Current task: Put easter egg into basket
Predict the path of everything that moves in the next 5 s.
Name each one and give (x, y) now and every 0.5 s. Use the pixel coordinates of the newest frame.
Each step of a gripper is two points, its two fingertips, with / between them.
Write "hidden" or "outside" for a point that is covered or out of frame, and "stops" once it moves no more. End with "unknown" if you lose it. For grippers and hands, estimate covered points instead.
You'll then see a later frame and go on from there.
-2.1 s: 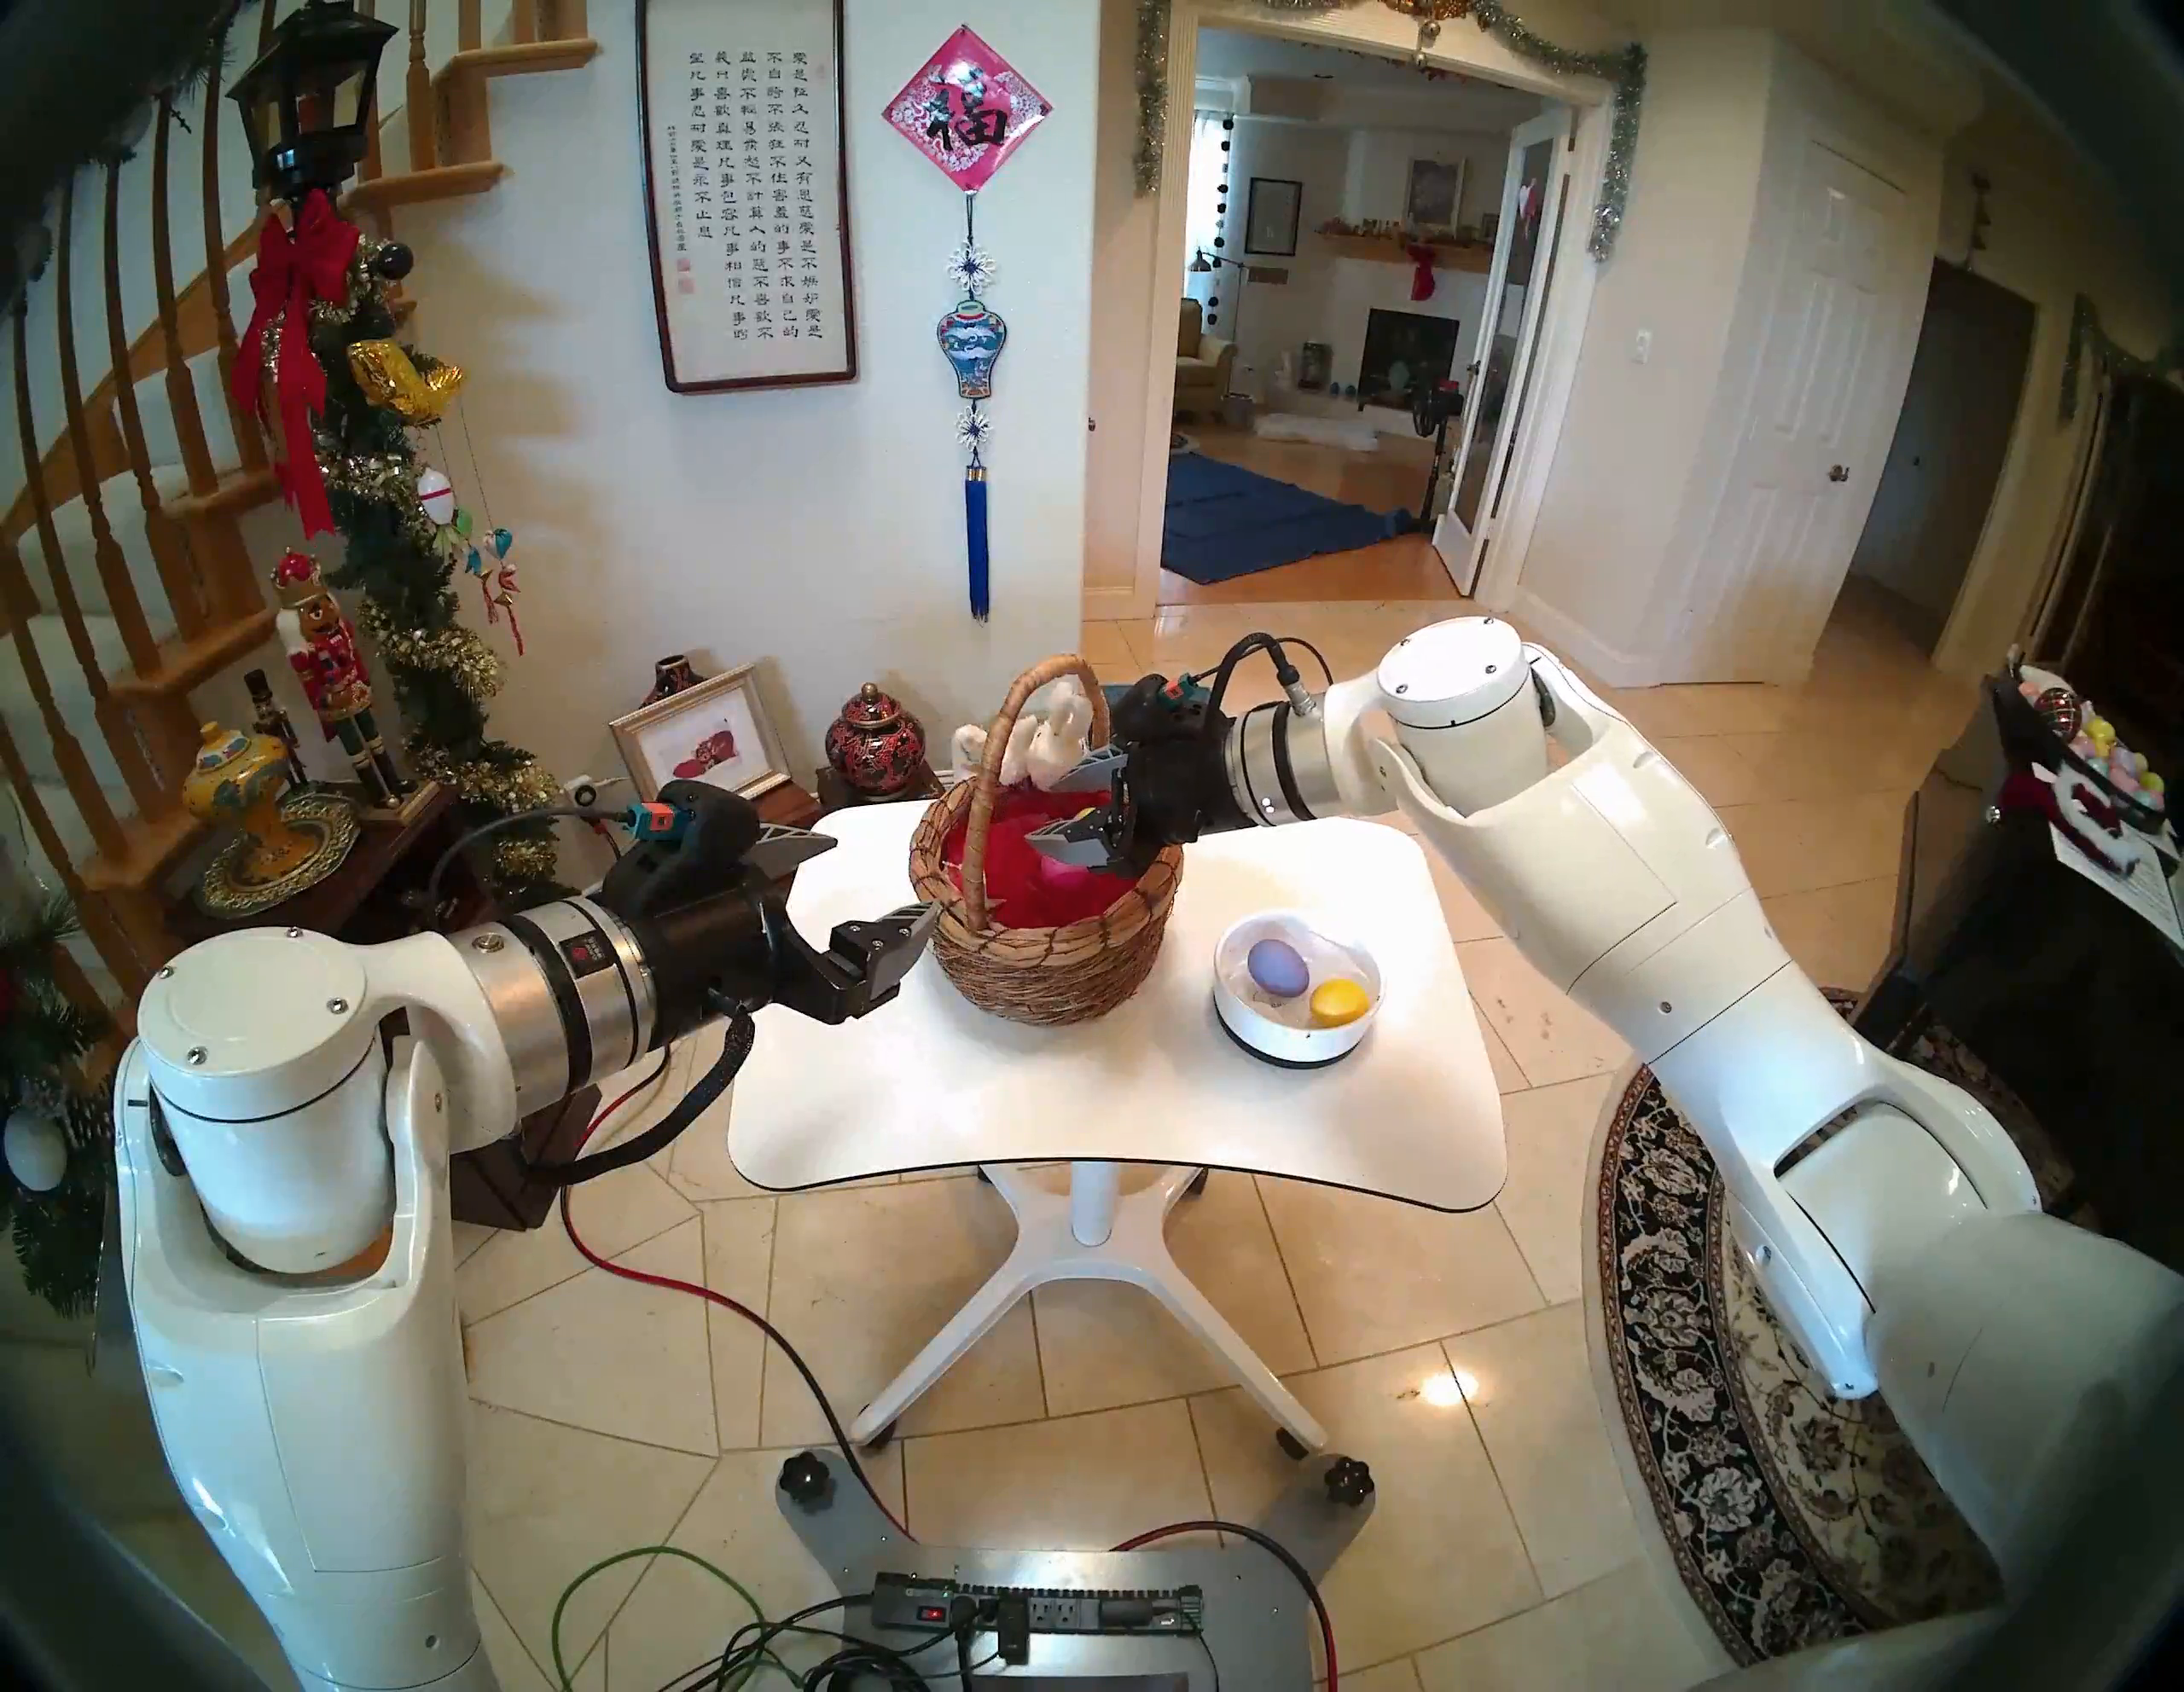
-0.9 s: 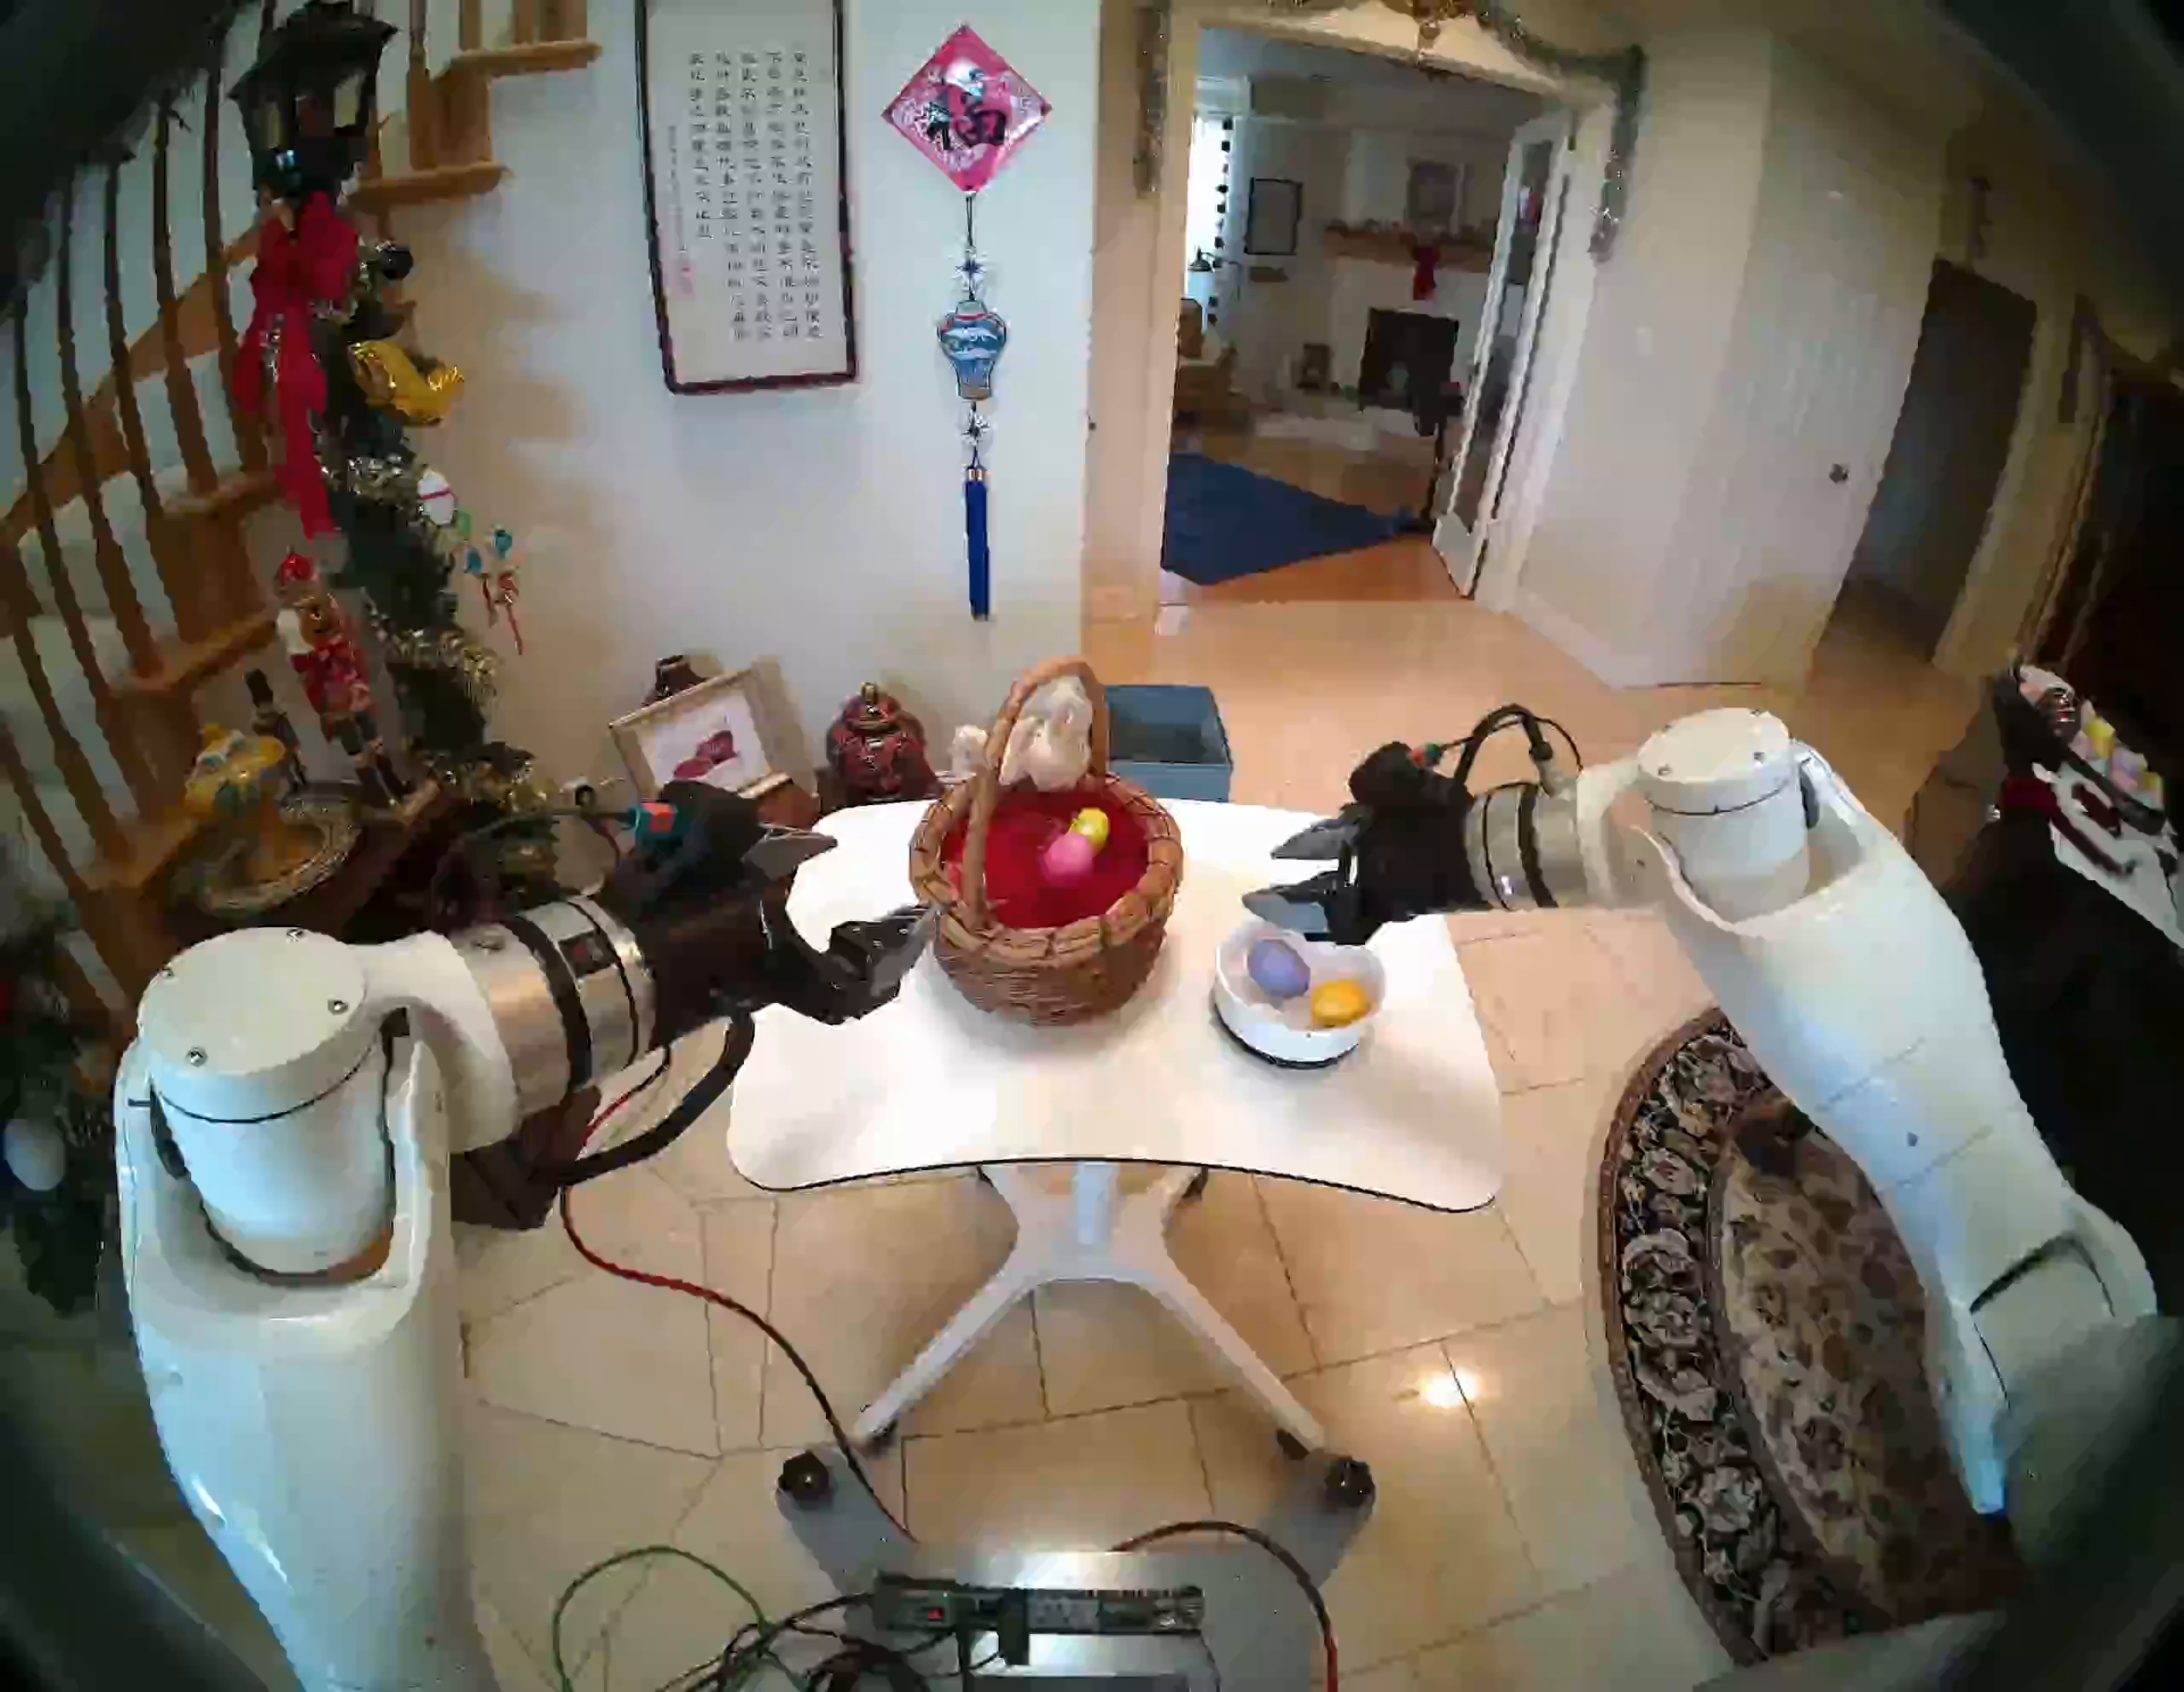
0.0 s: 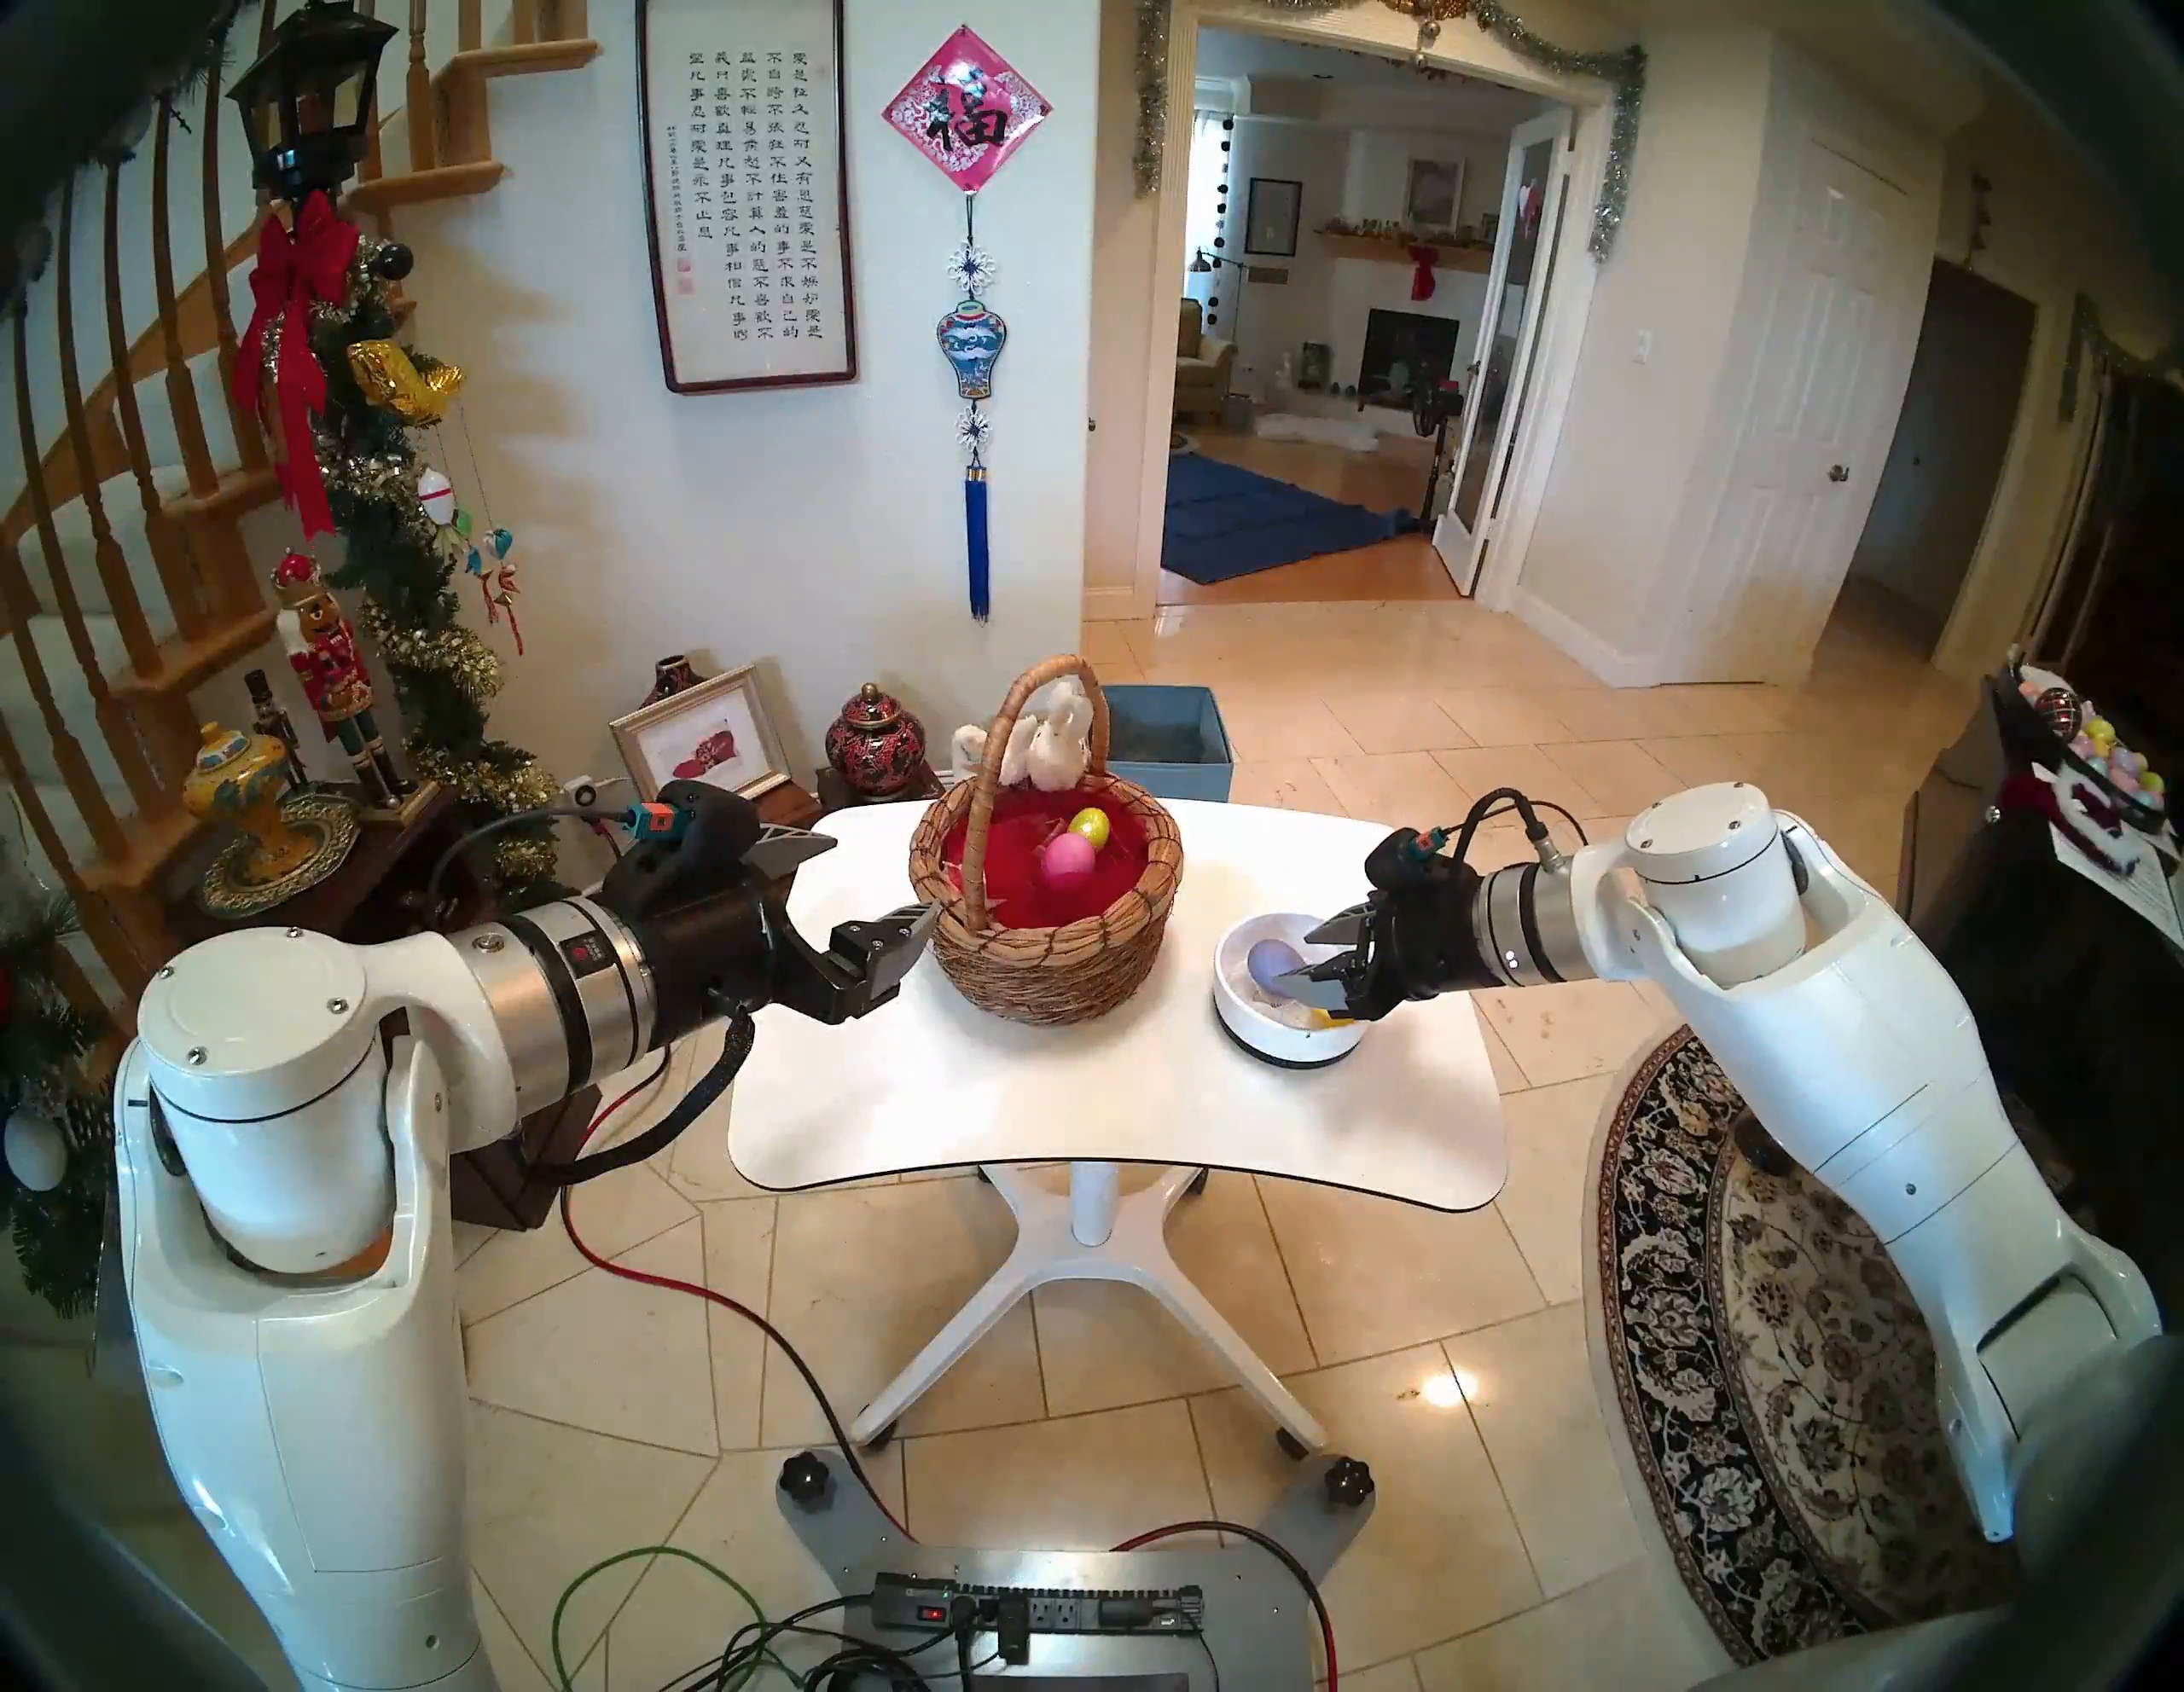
purple easter egg: (1276, 969) (1276, 969) (1276, 969) (1276, 969) (1269, 976) (1275, 957) (1290, 921) (1276, 870) (1205, 856) (1161, 841) (1118, 827)
robot's right gripper: (1348, 935)/(1318, 977) (1347, 938)/(1312, 983) (1344, 932)/(1300, 988) (1337, 936)/(1295, 991) (1329, 945)/(1294, 991) (1323, 948)/(1307, 969) (1347, 896)/(1332, 917) (1335, 841)/(1321, 864) (1262, 825)/(1250, 850) (1207, 799)/(1196, 825) (1151, 795)/(1141, 821)

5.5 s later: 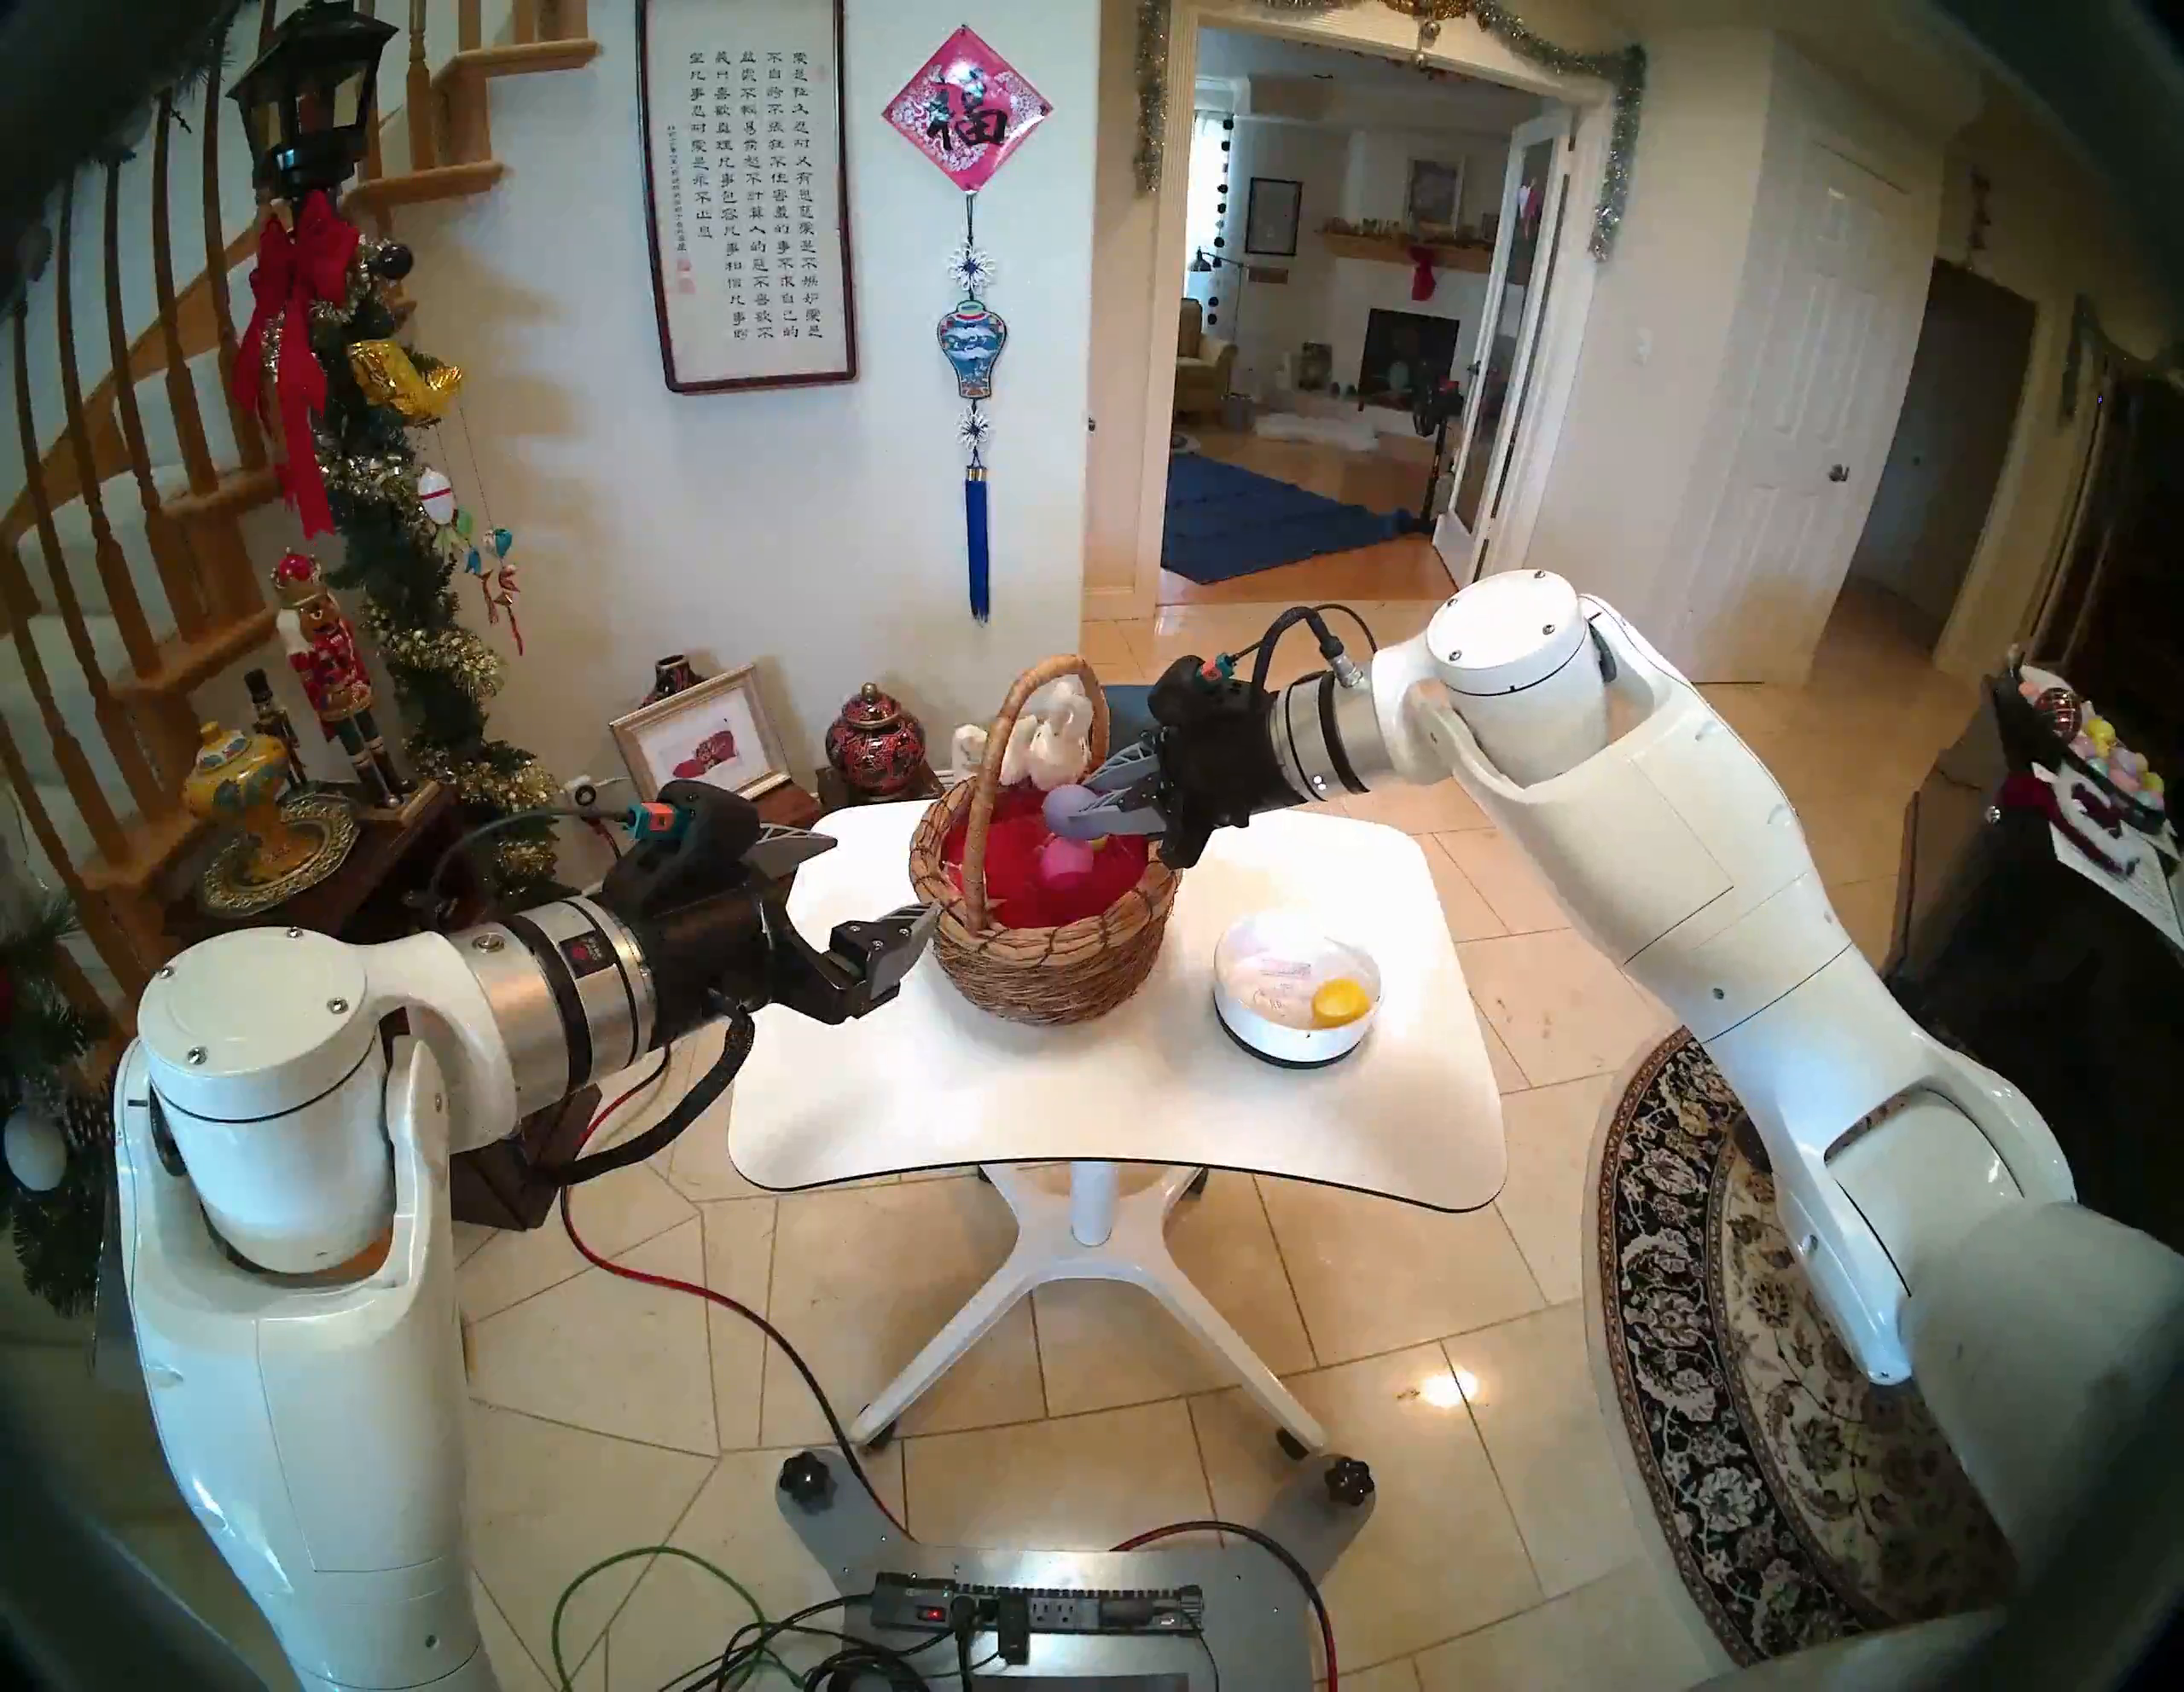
purple easter egg: (1075, 812) (1059, 807) (1043, 802) (1029, 801) (1023, 813) (1017, 826) (1014, 832) (1017, 832) (1006, 844) stops
robot's right gripper: (1130, 777)/(1122, 803) (1132, 789)/(1126, 815) (1109, 772)/(1105, 799) (1084, 765)/(1079, 790) (1070, 780)/(1067, 804) (1069, 796)/(1065, 820) (1069, 804)/(1065, 827) (1075, 798)/(1070, 828) (1081, 790)/(1073, 835) (1105, 767)/(1093, 835) (1205, 778)/(1191, 846)

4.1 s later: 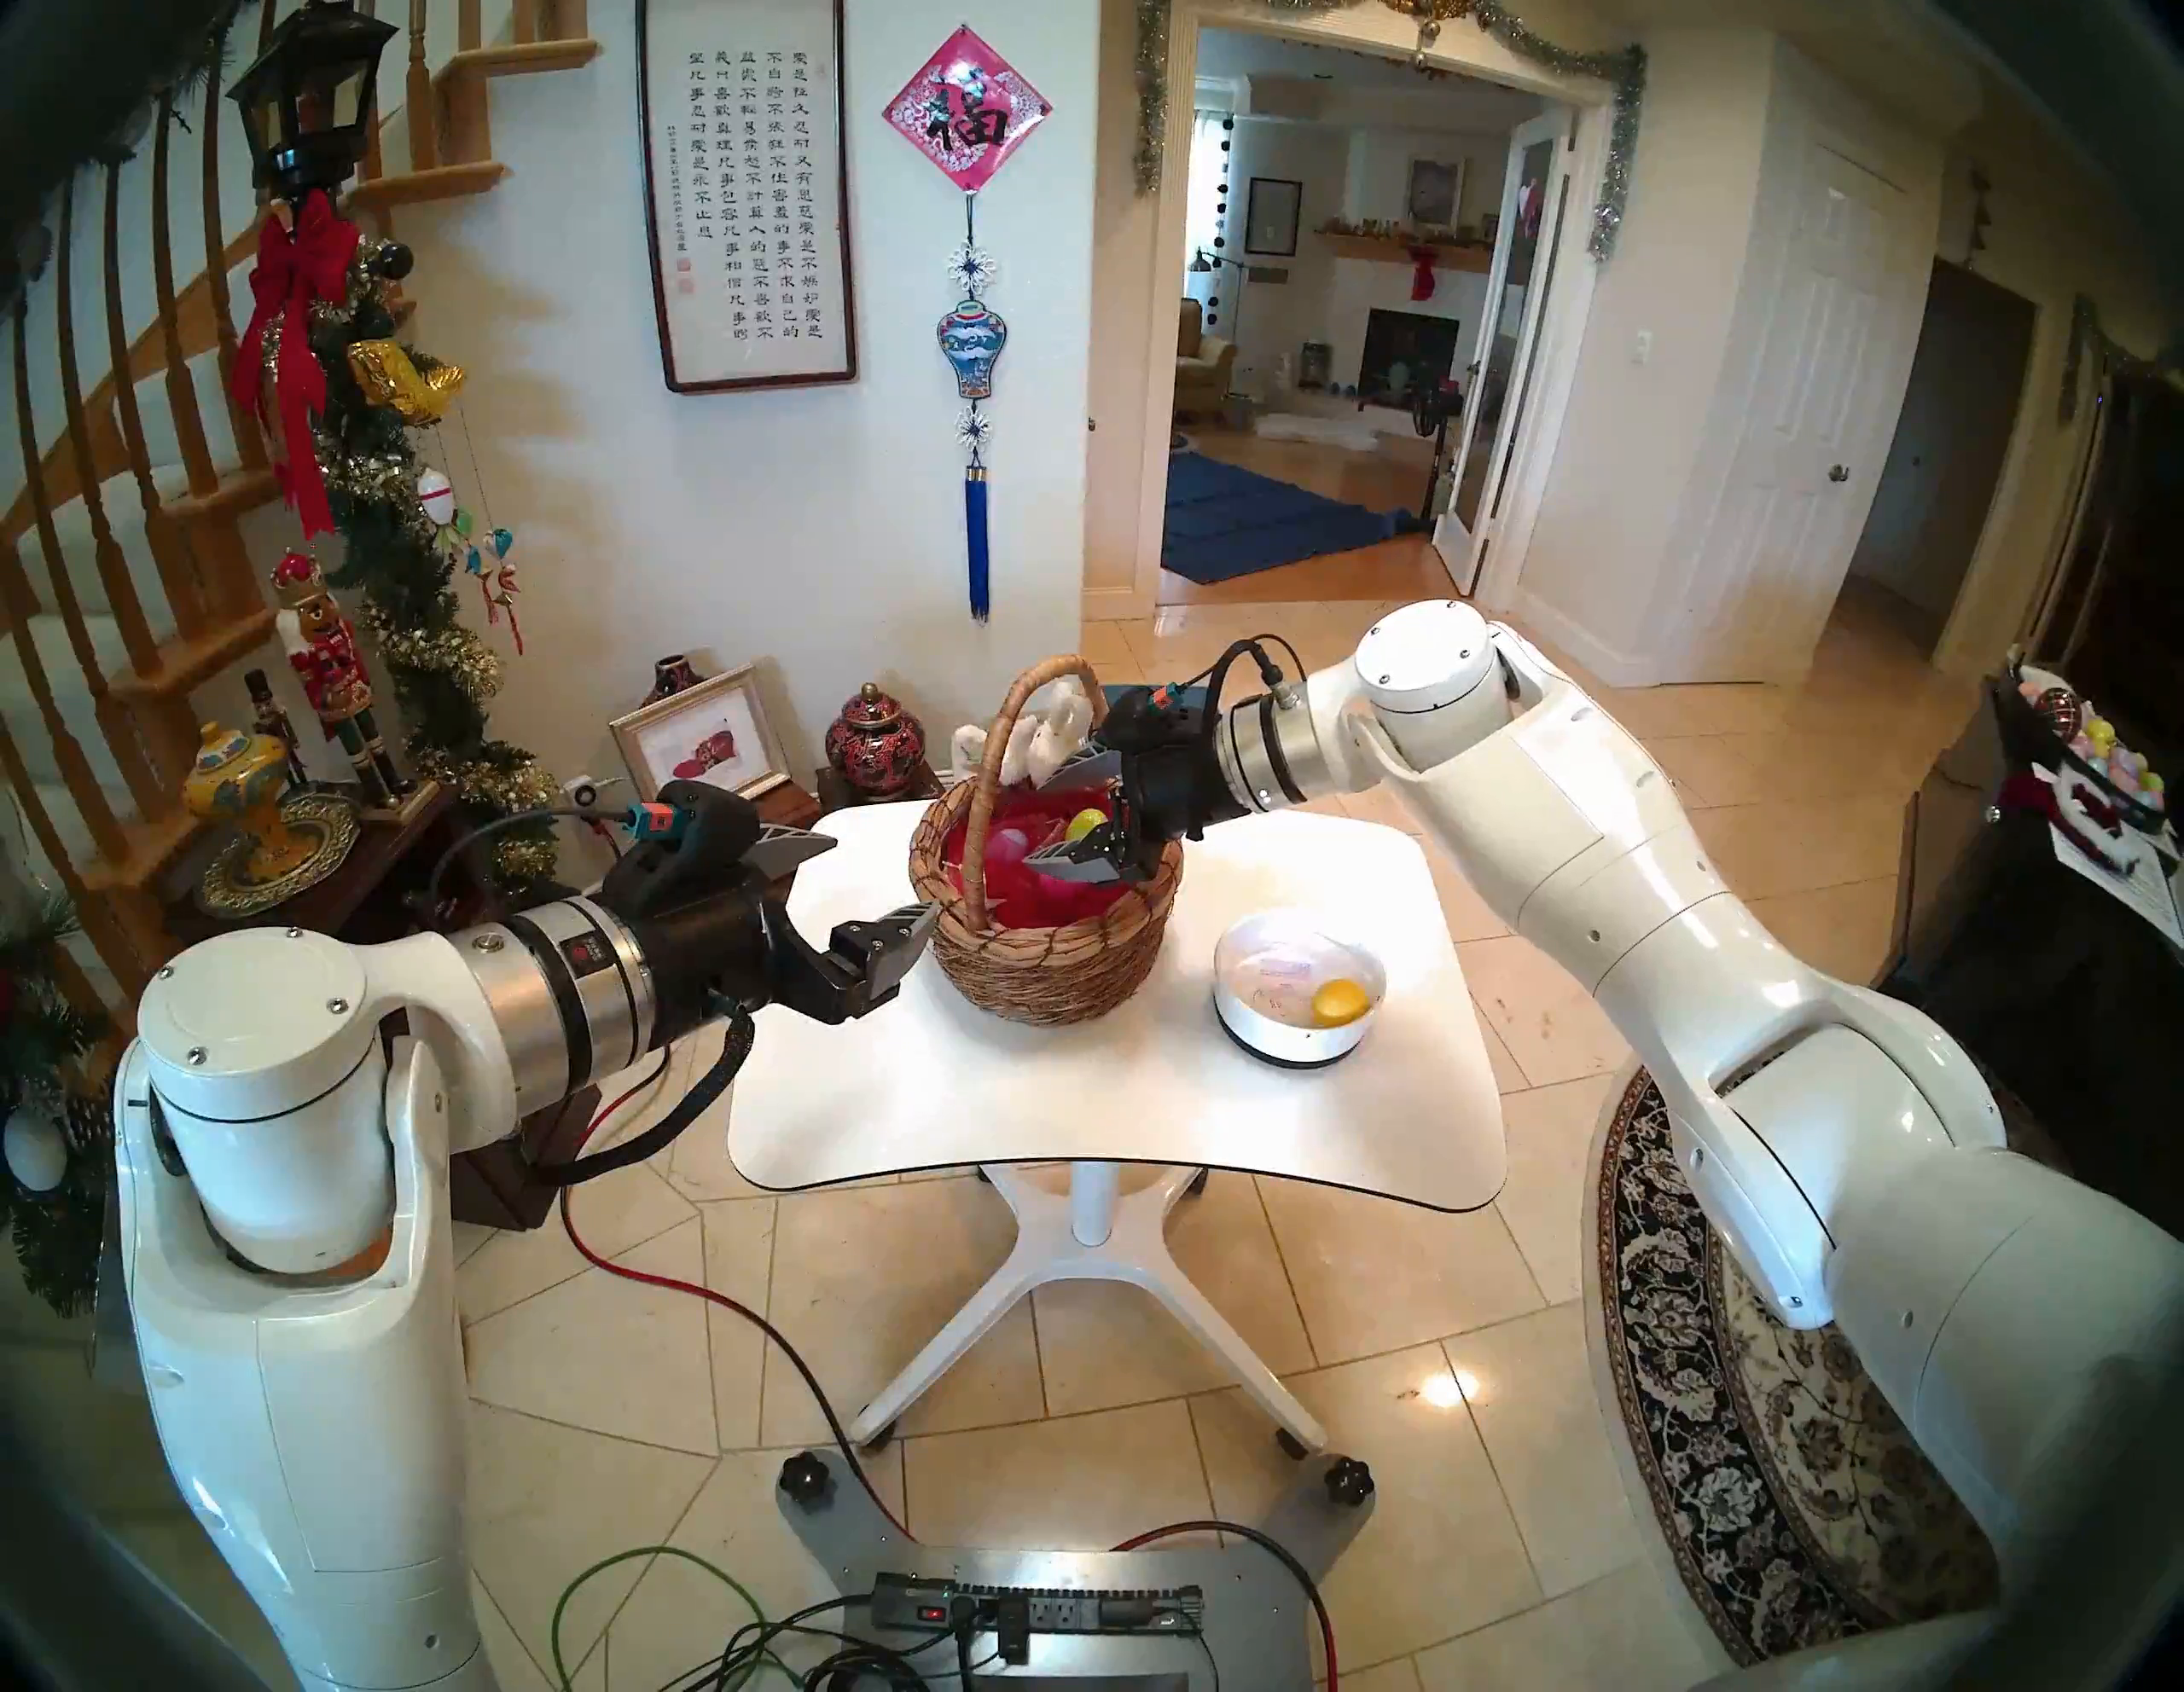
robot's right gripper: (1082, 787)/(1073, 838) (1117, 765)/(1105, 834) (1227, 786)/(1214, 854) (1320, 816)/(1303, 884) (1357, 853)/(1338, 922) (1363, 875)/(1343, 944) (1366, 882)/(1344, 948) (1368, 880)/(1342, 942) (1356, 893)/(1324, 951) (1342, 910)/(1307, 965) (1362, 908)/(1328, 964)

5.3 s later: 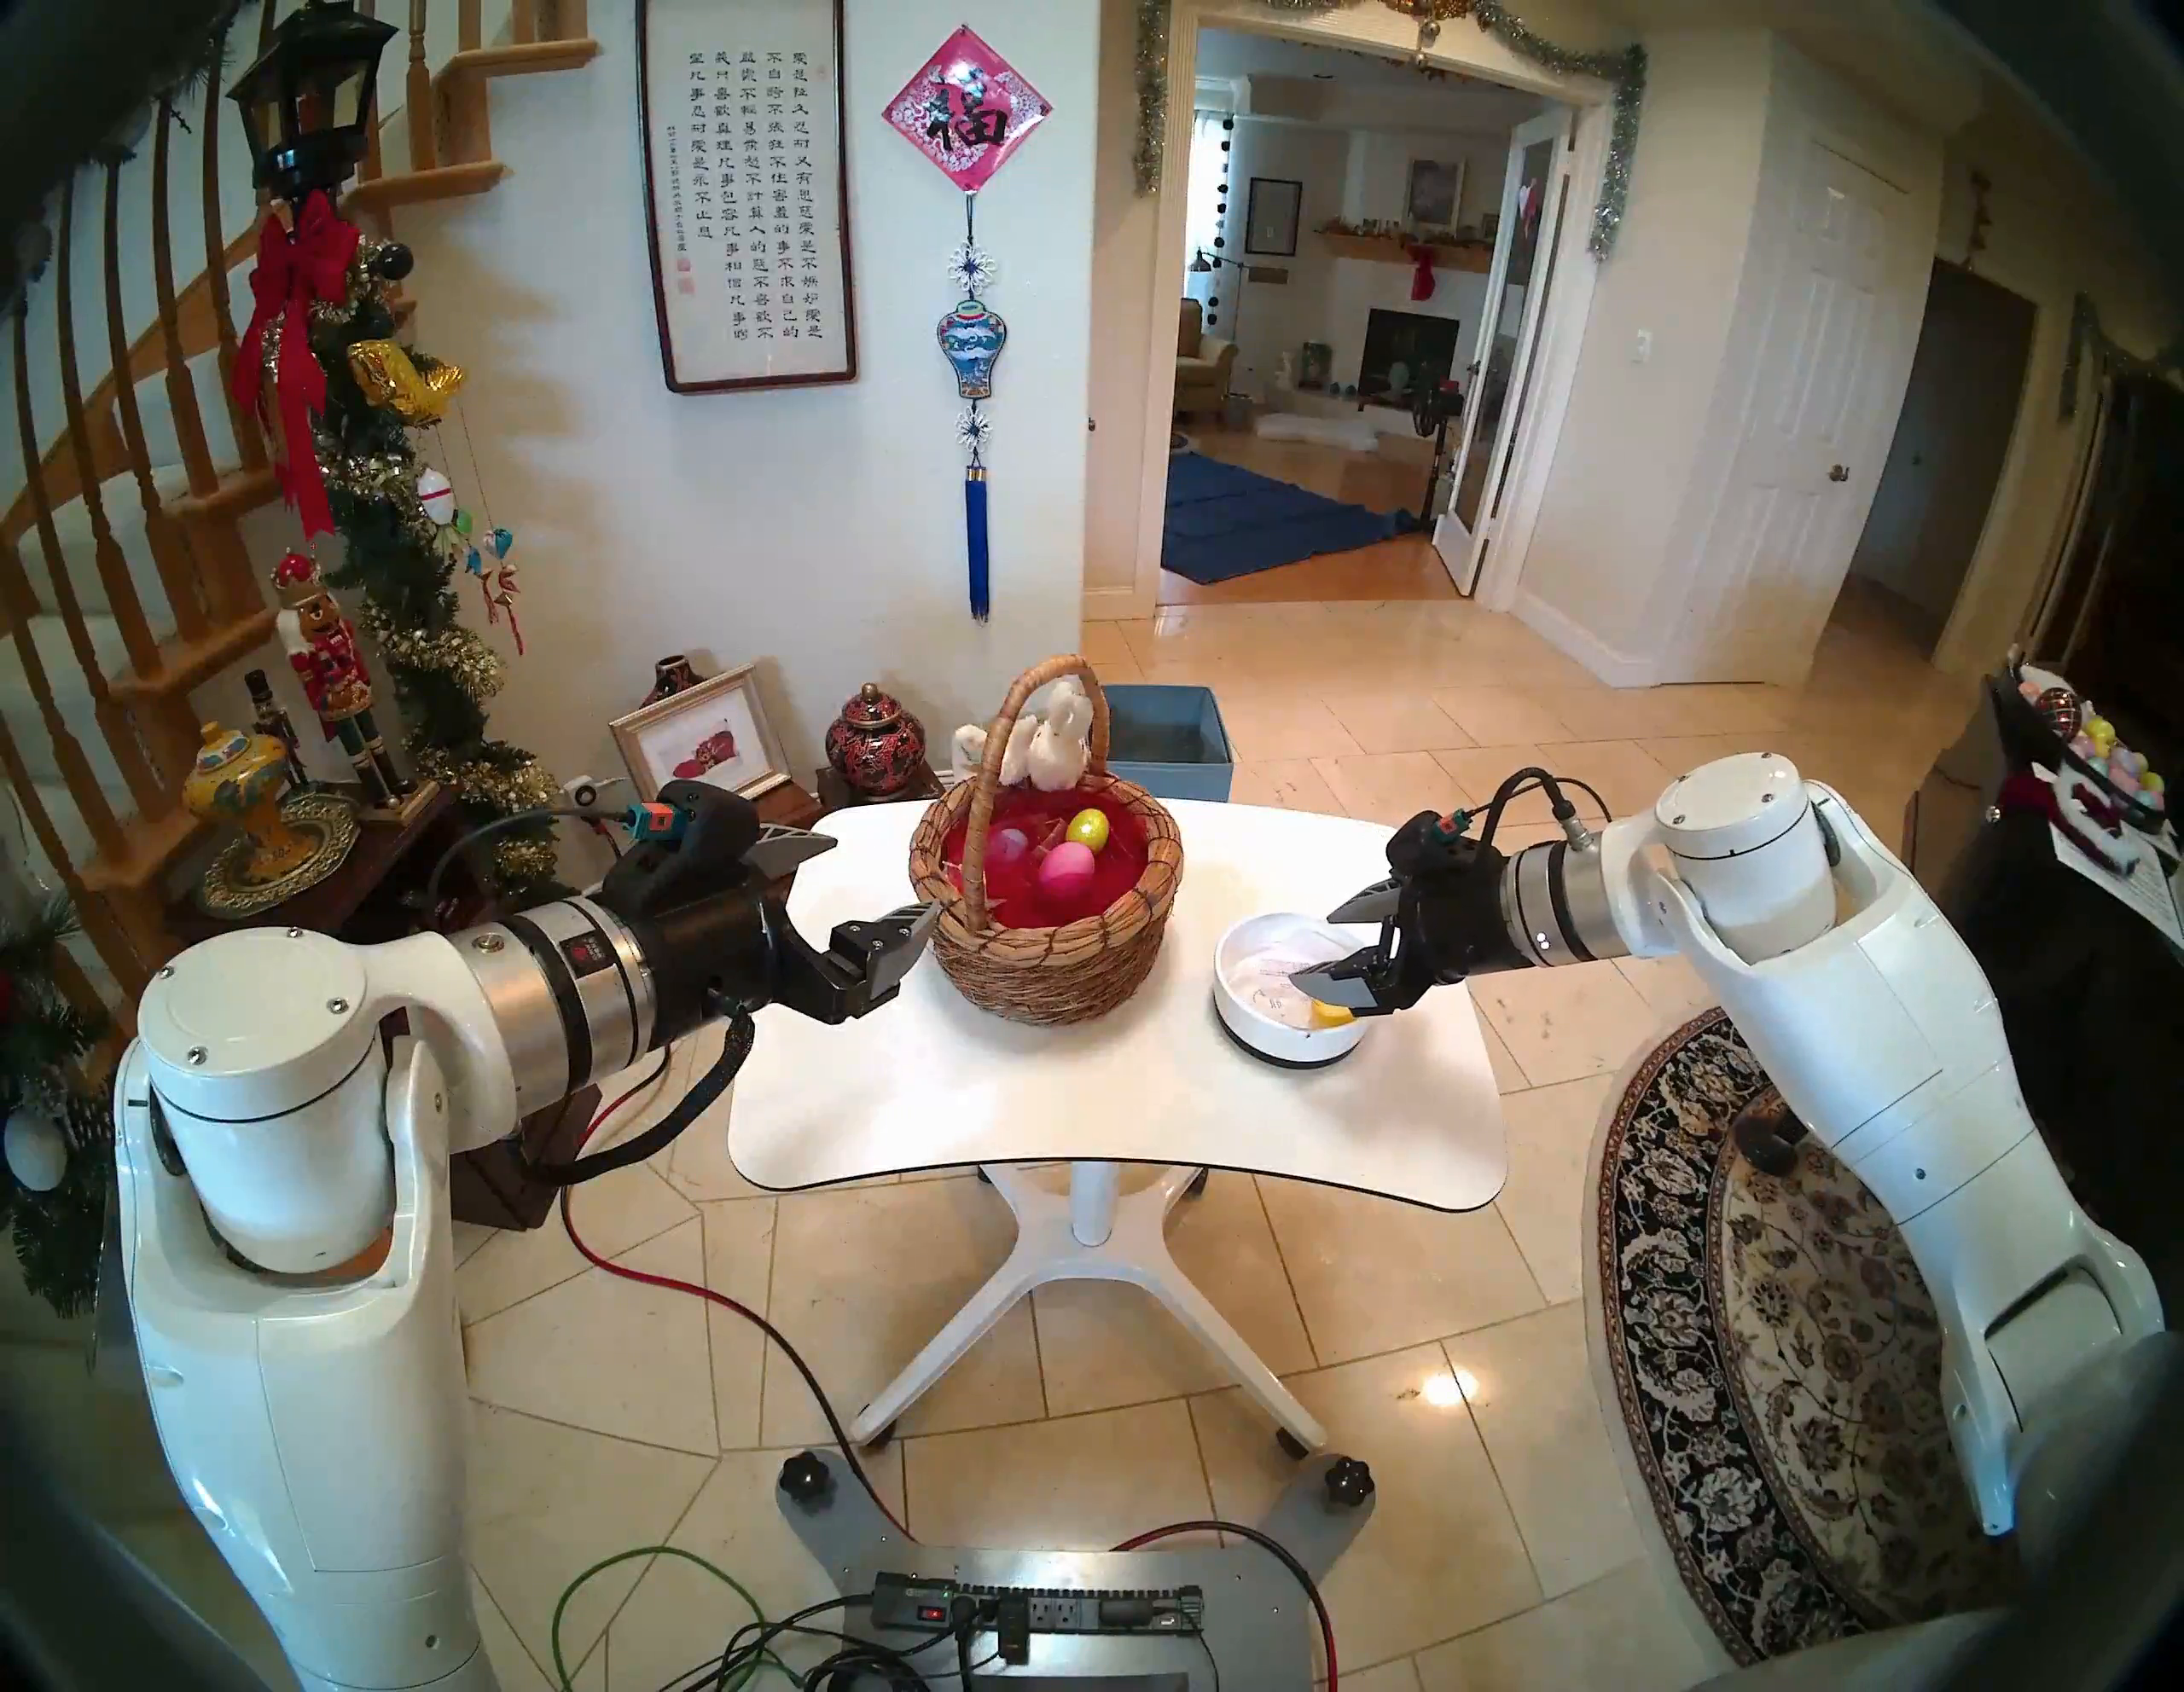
robot's right gripper: (1372, 914)/(1338, 971) (1382, 925)/(1343, 977) (1379, 932)/(1341, 981) (1392, 927)/(1347, 984) (1391, 936)/(1346, 992) (1394, 947)/(1350, 1006) (1396, 949)/(1354, 1006) (1388, 961)/(1363, 994) (1381, 942)/(1365, 962) (1379, 936)/(1370, 946) (1379, 962)/(1365, 981)

